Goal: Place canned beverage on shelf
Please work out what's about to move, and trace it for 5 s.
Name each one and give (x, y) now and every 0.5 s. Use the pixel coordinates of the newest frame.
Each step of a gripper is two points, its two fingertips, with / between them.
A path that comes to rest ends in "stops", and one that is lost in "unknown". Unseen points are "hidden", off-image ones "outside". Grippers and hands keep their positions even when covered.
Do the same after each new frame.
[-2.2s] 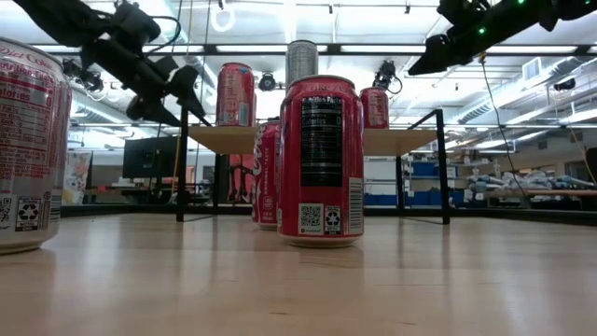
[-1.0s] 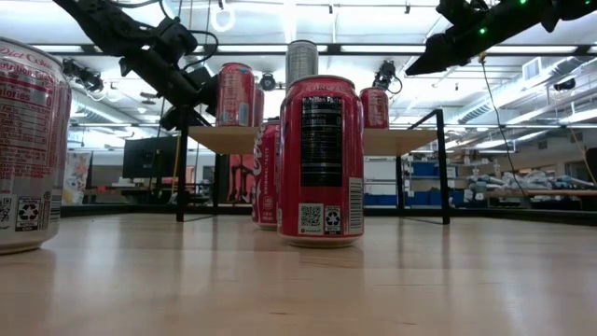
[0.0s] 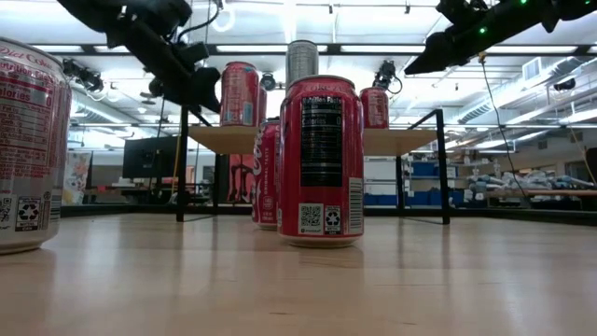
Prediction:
red soda can: (240, 96) (243, 96) (246, 97) (252, 97) (257, 97) stops
robot's left gripper: (201, 109)/(222, 111) (203, 102)/(223, 111) (215, 103)/(232, 118) (224, 96)/(240, 111) (233, 95)/(248, 109) (227, 90)/(240, 108) (203, 97)/(219, 115) (203, 94)/(224, 106) (200, 105)/(224, 106) (215, 122)/(238, 121) (222, 121)/(245, 120)

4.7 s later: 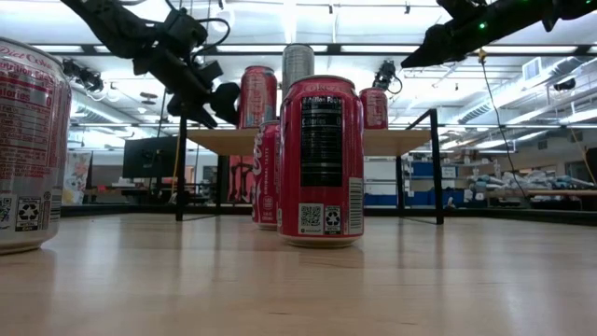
red soda can: (258, 100) (258, 100) (258, 100) (259, 100) (263, 99) (265, 99) (266, 99) (271, 99) (276, 99) (281, 99) (282, 99)
tall slim silver can: (298, 88) (298, 88) (298, 88) (298, 88) (300, 88) (300, 88) (302, 88) (306, 88) (311, 88) (316, 88) (318, 88)
robot's left gripper: (218, 124)/(240, 123) (222, 121)/(245, 120) (222, 121)/(245, 120) (226, 118)/(248, 116) (231, 118)/(254, 115) (226, 109)/(249, 108) (231, 110)/(254, 107) (234, 105)/(259, 103) (242, 110)/(266, 109) (233, 99)/(257, 100) (241, 106)/(265, 107)

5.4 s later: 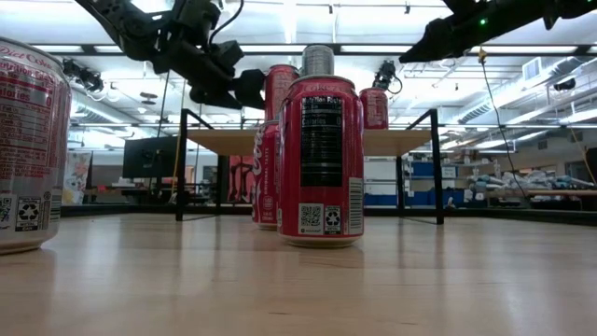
robot's left gripper: (243, 105)/(267, 106) (244, 106)/(268, 106) (241, 104)/(265, 105) (236, 73)/(255, 76) (229, 57)/(243, 60) (226, 7)/outside (240, 50)/(245, 19) (183, 37)/outside (53, 37)/outside outside outside
robot's right gripper: (399, 59)/(411, 58) (399, 59)/(411, 58) (399, 59)/(411, 58) (398, 59)/(410, 59) (395, 46)/(404, 50) (396, 30)/(406, 34) (405, 7)/(413, 18) (406, 3)/(412, 14) (406, 3)/(412, 12) outside outside

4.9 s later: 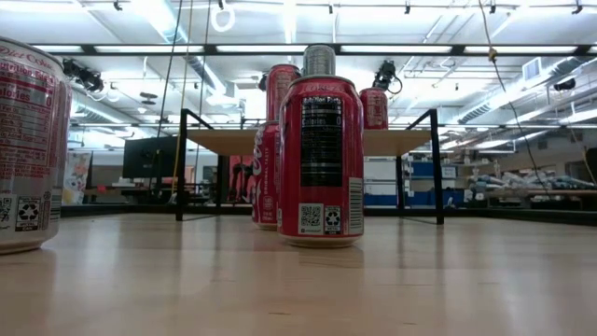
silver Diet Coke can: (21, 146) (22, 146) (38, 150) (41, 150) (41, 150) (49, 152) (50, 152) (101, 117) (161, 90) (217, 75) (229, 102)
robot's left gripper: outside outside (19, 98)/(23, 114) outside outside (60, 115)/(74, 99) (53, 141)/(69, 135) (106, 123)/(92, 118) (194, 60)/(181, 41) (224, 75)/(216, 65) (235, 100)/(232, 95)
robot's right gripper: outside outside outside outside outside outside outside outside outside/(392, 7) outside/(392, 1) (377, 18)/(385, 19)

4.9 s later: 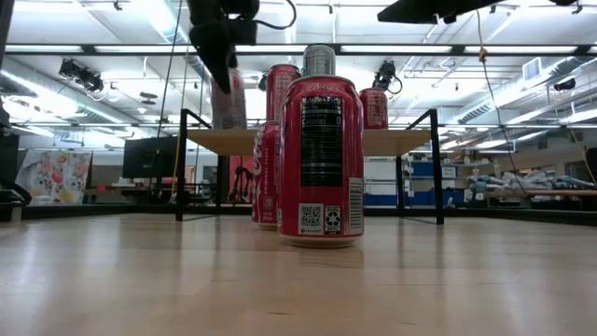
robot's left gripper: (232, 99)/(229, 94) (240, 99)/(237, 97) (251, 77)/(248, 75) (233, 78)/(231, 81) (222, 78)/(221, 85) (212, 82)/(215, 89) (207, 85)/(210, 91) (199, 109)/(200, 112) (193, 106)/(197, 107) (200, 111)/(209, 114) (206, 108)/(217, 111)

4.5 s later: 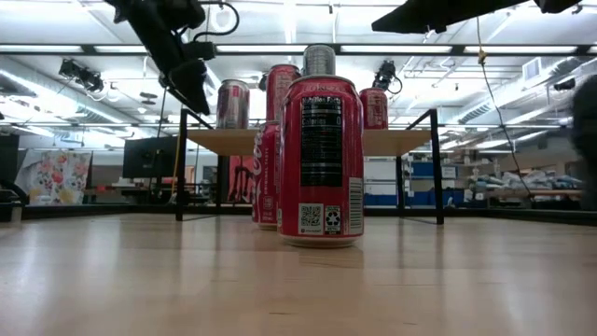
silver Diet Coke can: (232, 107) (236, 107) (239, 107) (241, 107) (243, 109) stops
robot's left gripper: (200, 111)/(209, 114) (206, 108)/(217, 111) (210, 110)/(221, 111) (215, 108)/(223, 104) (225, 109)/(236, 107) (234, 116)/(245, 115) (234, 112)/(245, 114) (226, 101)/(236, 101) (219, 87)/(224, 78) (223, 70)/(226, 41) (245, 98)/(252, 82)
robot's right gripper: (372, 26)/(381, 26) (372, 26)/(381, 26) (372, 25)/(381, 25) (372, 24)/(381, 24) (372, 22)/(381, 23) (372, 22)/(381, 23) (372, 22)/(381, 23) (372, 22)/(381, 23) (372, 21)/(380, 23) (370, 24)/(371, 32) (351, 38)/(350, 48)

